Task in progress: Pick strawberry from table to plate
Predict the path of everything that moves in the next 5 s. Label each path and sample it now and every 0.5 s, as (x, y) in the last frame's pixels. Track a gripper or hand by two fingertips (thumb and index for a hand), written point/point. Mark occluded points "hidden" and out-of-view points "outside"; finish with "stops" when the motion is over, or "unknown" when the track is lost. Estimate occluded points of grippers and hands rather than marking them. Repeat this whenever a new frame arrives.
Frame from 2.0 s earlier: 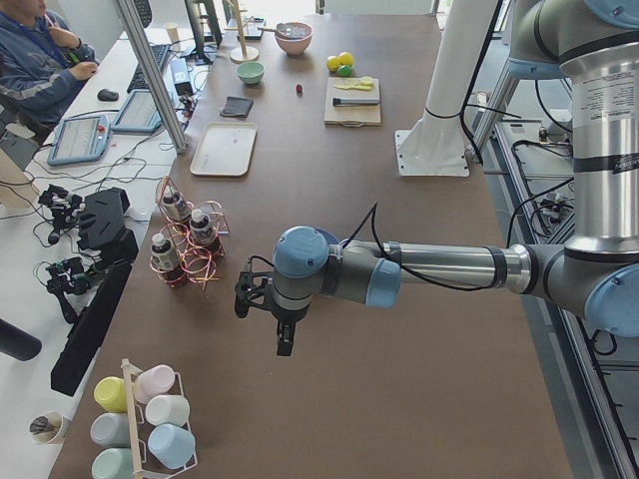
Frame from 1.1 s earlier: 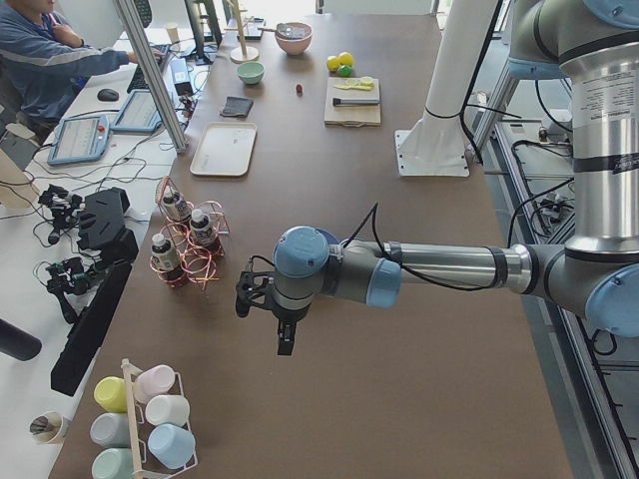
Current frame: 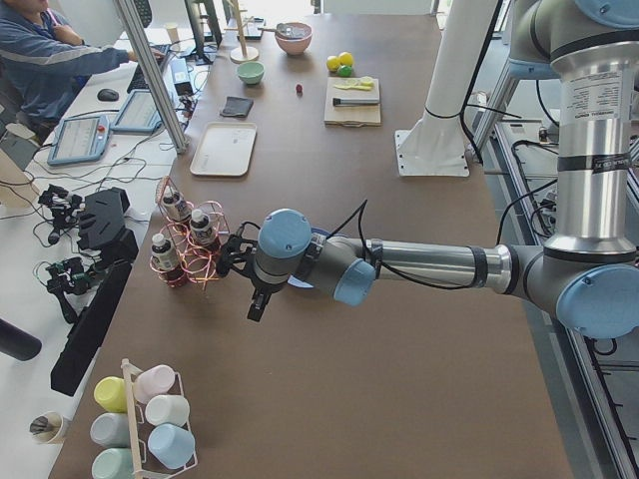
blue plate: (309, 257) (309, 257) (309, 257) (307, 253) (299, 222) (291, 191) (292, 165) (300, 142) stops
hand on the right: (138, 53)/(144, 56) (90, 45)/(97, 51) (81, 52)/(89, 58) (80, 61)/(88, 66) (79, 60)/(87, 66) (77, 59)/(87, 66) (67, 40)/(72, 44) (49, 7)/(46, 6) (69, 41)/(70, 41) (92, 80)/(98, 81) (94, 83)/(101, 83)
robot's left gripper: (255, 312)/(268, 279) (265, 297)/(281, 269) (279, 305)/(292, 279) (295, 299)/(304, 276) (297, 277)/(298, 275) (282, 234)/(282, 233) (280, 187)/(280, 186) (294, 161)/(294, 160) (298, 158)/(298, 155) (294, 167)/(298, 147) (293, 167)/(297, 146)
robot's right gripper: (315, 16)/(312, 9) (309, 31)/(307, 23) (304, 48)/(304, 40) (304, 50)/(304, 42) (304, 50)/(303, 42) (304, 49)/(303, 41) (303, 50)/(303, 42) (300, 57)/(301, 49) (294, 70)/(296, 61) (294, 83)/(296, 73) (297, 92)/(299, 82)

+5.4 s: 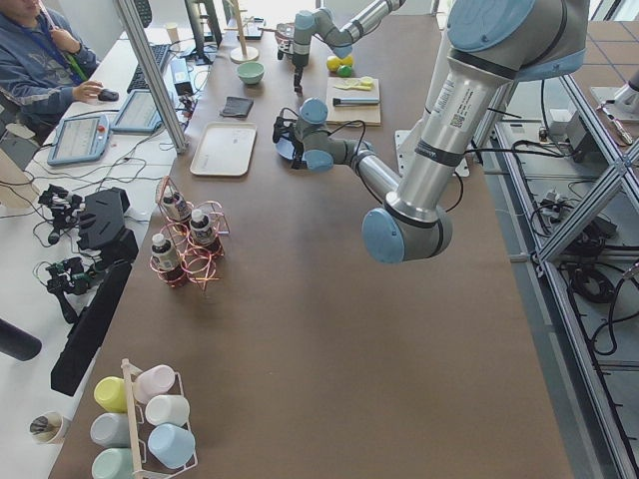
red strawberry: (299, 89) (297, 92) (295, 106) (294, 121) (298, 136) (303, 144) stops
hand on the right: (96, 85)/(103, 85) (97, 87)/(104, 86) (99, 88)/(106, 87) (101, 90)/(108, 88) (102, 91)/(109, 89) stops
robot's left gripper: (293, 167)/(297, 146) (280, 183)/(286, 161) (244, 232)/(254, 207) (225, 300)/(240, 268) (252, 343)/(263, 305) (256, 347)/(266, 309) (261, 359)/(269, 321) (261, 362)/(268, 323) (261, 361)/(268, 322) stops
robot's right gripper: (296, 94)/(298, 85) (295, 96)/(296, 92) (289, 102)/(292, 98) (289, 123)/(293, 119) (296, 141)/(299, 137) (300, 148)/(303, 143) (288, 136)/(296, 124) (278, 86)/(283, 75) (285, 41)/(285, 30) (304, 13)/(301, 3) (318, 8)/outside

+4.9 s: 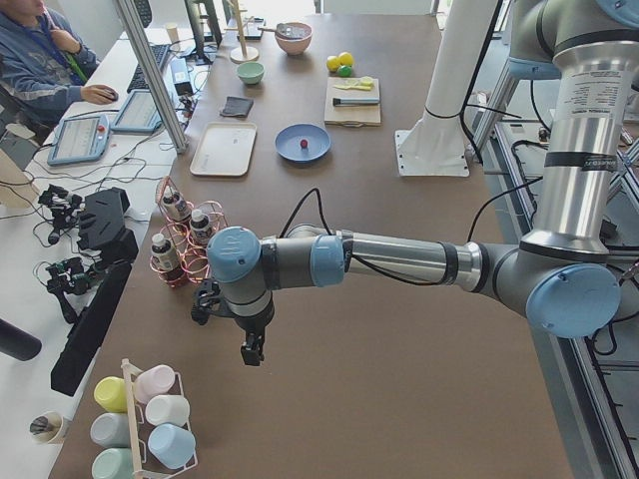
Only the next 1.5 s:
hand on the right: (106, 88)/(117, 91) (98, 80)/(108, 83) (91, 72)/(99, 75) (85, 65)/(92, 68)

